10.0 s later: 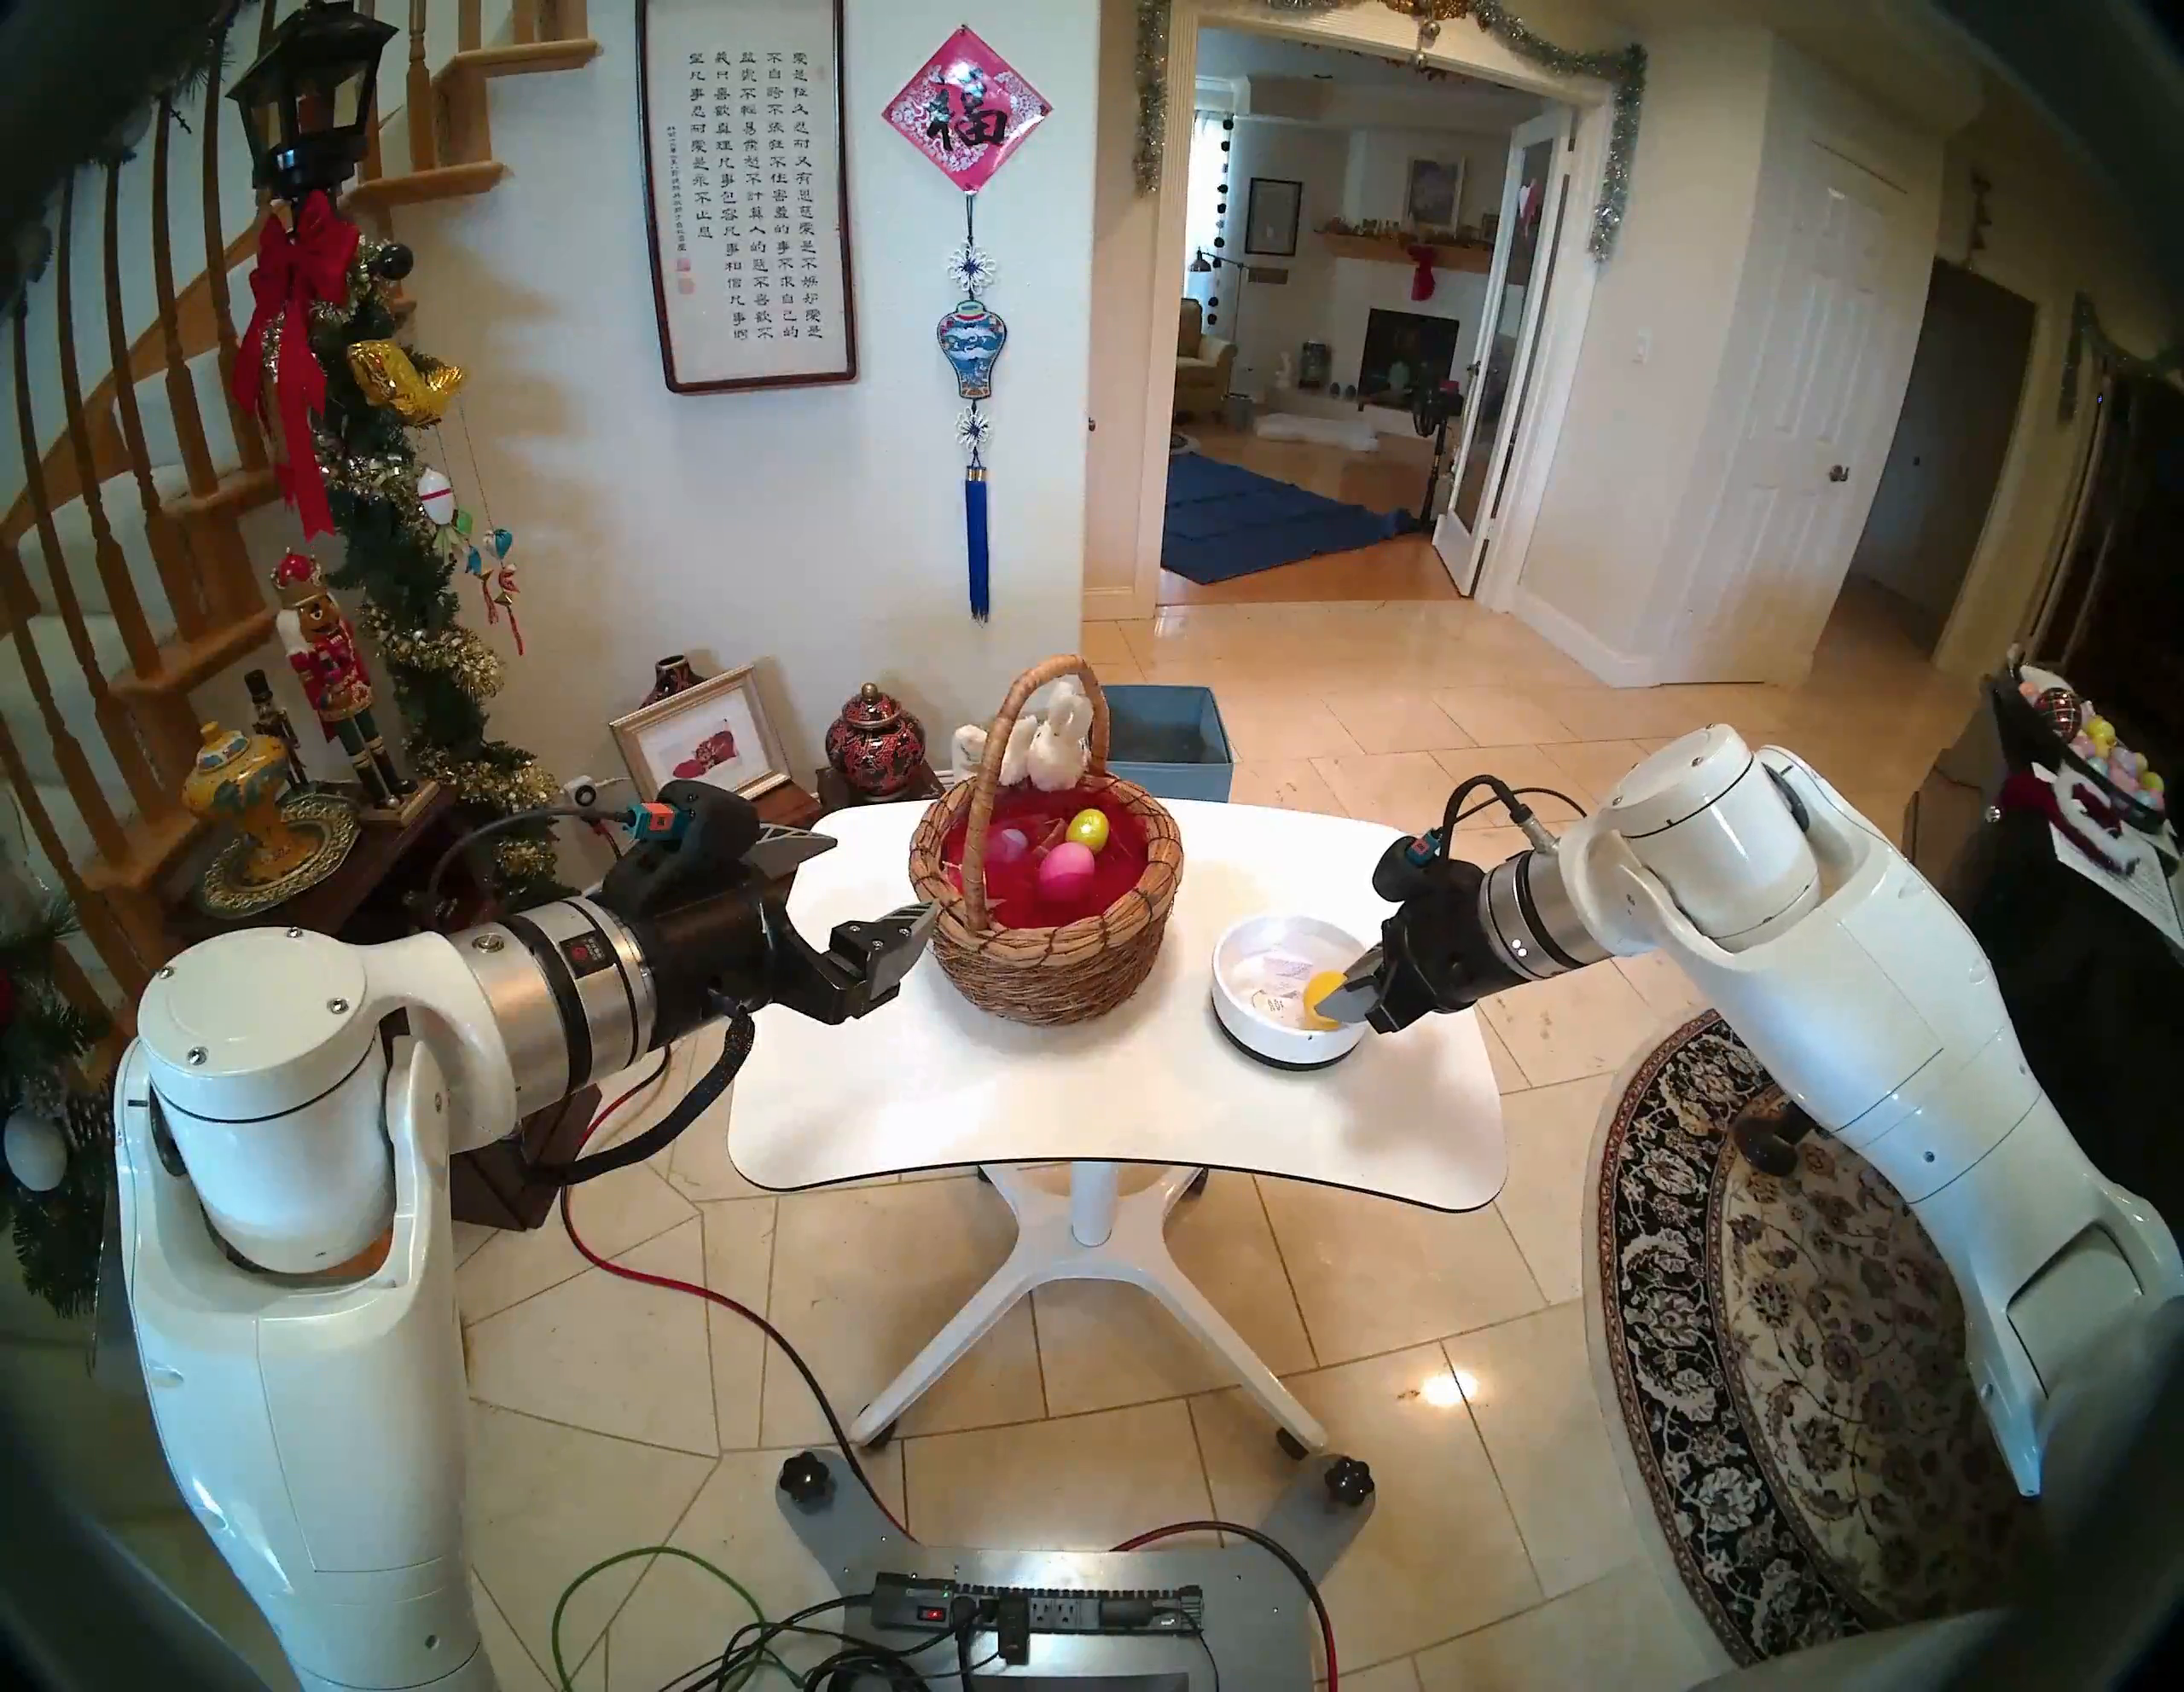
yellow easter egg: (1327, 993) (1321, 955) (1267, 881) (1209, 828) (1143, 817) (1095, 819) (1078, 819) (1061, 819) stops
robot's right gripper: (1380, 967)/(1357, 994) (1375, 928)/(1354, 955) (1342, 861)/(1322, 891) (1279, 797)/(1261, 830) (1204, 793)/(1189, 826) (1153, 794)/(1141, 826) (1138, 784)/(1127, 815) (1123, 794)/(1115, 824) (1098, 796)/(1091, 825) stops

